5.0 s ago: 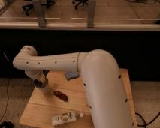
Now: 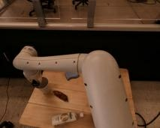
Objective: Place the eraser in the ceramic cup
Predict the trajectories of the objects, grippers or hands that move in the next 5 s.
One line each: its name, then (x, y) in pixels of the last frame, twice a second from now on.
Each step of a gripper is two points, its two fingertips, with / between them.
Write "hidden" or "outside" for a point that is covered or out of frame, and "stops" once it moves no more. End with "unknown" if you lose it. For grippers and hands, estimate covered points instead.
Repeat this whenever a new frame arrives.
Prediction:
black eraser: (35, 83) (35, 82) (35, 82) (34, 82) (32, 81) (30, 81) (29, 81) (28, 82) (27, 83) (29, 80) (29, 79)
robot's right gripper: (39, 84)/(33, 84) (38, 84)/(32, 84) (36, 83)/(35, 83) (35, 82)/(34, 82) (33, 81)/(32, 81) (31, 81)/(30, 81) (31, 81)/(30, 81) (29, 82)/(28, 81) (28, 82)/(27, 82) (30, 79)/(29, 78) (30, 78)/(29, 77)

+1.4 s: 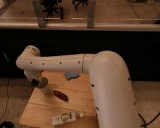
black eraser: (34, 82) (33, 82) (31, 81) (29, 81) (29, 82) (27, 83) (29, 81) (29, 79) (29, 78) (30, 78) (31, 77)
robot's right gripper: (35, 83)/(34, 82) (34, 82)/(32, 81) (31, 81)/(30, 81) (31, 81)/(30, 81) (30, 81)/(29, 81) (28, 82)/(27, 82) (30, 80)/(29, 79) (30, 78)/(29, 77) (27, 78)/(26, 77) (26, 78)/(26, 76) (30, 77)/(30, 76)

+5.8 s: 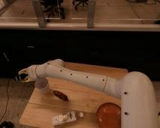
black eraser: (21, 77) (21, 78) (24, 79) (28, 81) (28, 83) (28, 83) (33, 83) (39, 82) stops
robot's right gripper: (20, 77)/(20, 76) (18, 78)/(18, 77) (23, 78)/(23, 77) (28, 80)/(28, 79) (27, 83)/(27, 82) (28, 88)/(26, 78) (31, 93)/(28, 73) (32, 93)/(29, 74) (33, 93)/(30, 74) (35, 91)/(31, 72) (37, 90)/(32, 71)

